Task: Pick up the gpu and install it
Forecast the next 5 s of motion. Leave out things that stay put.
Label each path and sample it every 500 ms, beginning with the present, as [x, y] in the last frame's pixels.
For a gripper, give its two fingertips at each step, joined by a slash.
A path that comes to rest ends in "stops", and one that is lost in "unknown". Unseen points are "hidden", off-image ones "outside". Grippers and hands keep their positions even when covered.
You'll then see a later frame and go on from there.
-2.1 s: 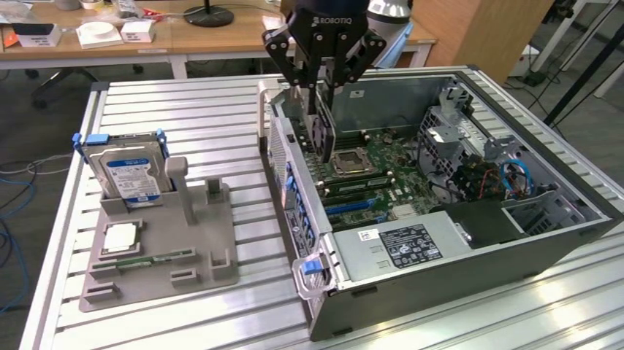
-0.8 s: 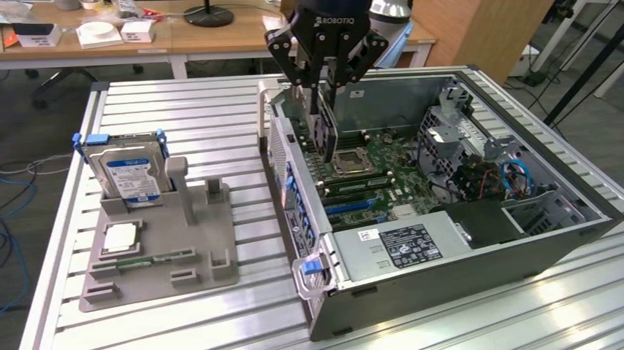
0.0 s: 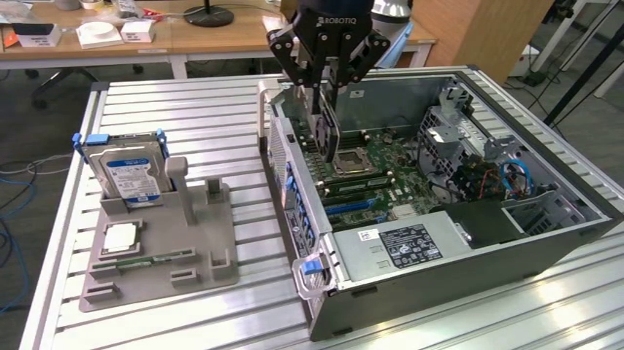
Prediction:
graphics card: [321, 122] [322, 122] [324, 122] [325, 121] [326, 121] [327, 121] [328, 121] [329, 121] [331, 120] [334, 120] [337, 120]
gripper: [327, 110]/[314, 111] [328, 110]/[315, 111] [329, 110]/[316, 110] [330, 110]/[318, 110] [331, 109]/[319, 110] [332, 109]/[320, 110] [333, 109]/[321, 110] [334, 109]/[321, 110] [334, 109]/[321, 110] [335, 109]/[323, 110] [340, 109]/[327, 109]

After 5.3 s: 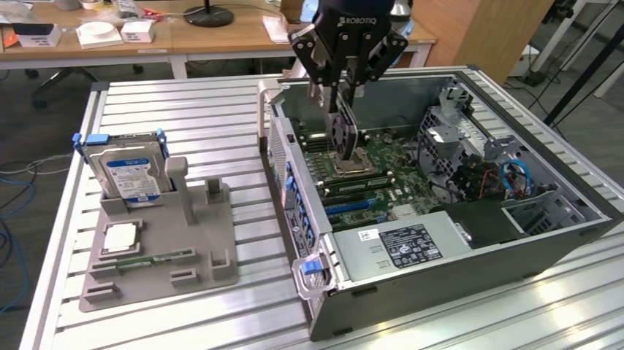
graphics card: [339, 120] [345, 119] [350, 118] [354, 118] [359, 117] [363, 117] [368, 116] [372, 116] [376, 115] [380, 114] [383, 114]
gripper: [343, 108]/[330, 109] [348, 108]/[335, 109] [352, 107]/[340, 108] [357, 107]/[345, 108] [361, 107]/[349, 107] [365, 106]/[354, 107] [370, 106]/[359, 107] [375, 105]/[364, 106] [379, 105]/[368, 106] [384, 104]/[372, 105] [388, 104]/[377, 105]

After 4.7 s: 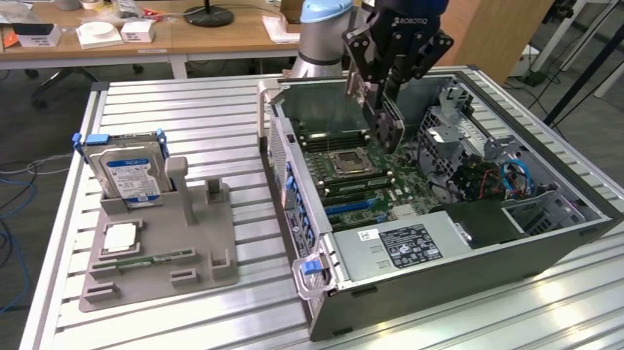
graphics card: [381, 114] [385, 114] [388, 113] [390, 113] [390, 113] [390, 113] [390, 113] [390, 113] [393, 111] stops
gripper: [386, 104]/[374, 105] [390, 104]/[378, 105] [394, 104]/[383, 104] [397, 103]/[385, 104] [397, 103]/[386, 104] [397, 103]/[386, 104] [397, 103]/[386, 104] [397, 103]/[386, 104] [401, 103]/[390, 104] stops

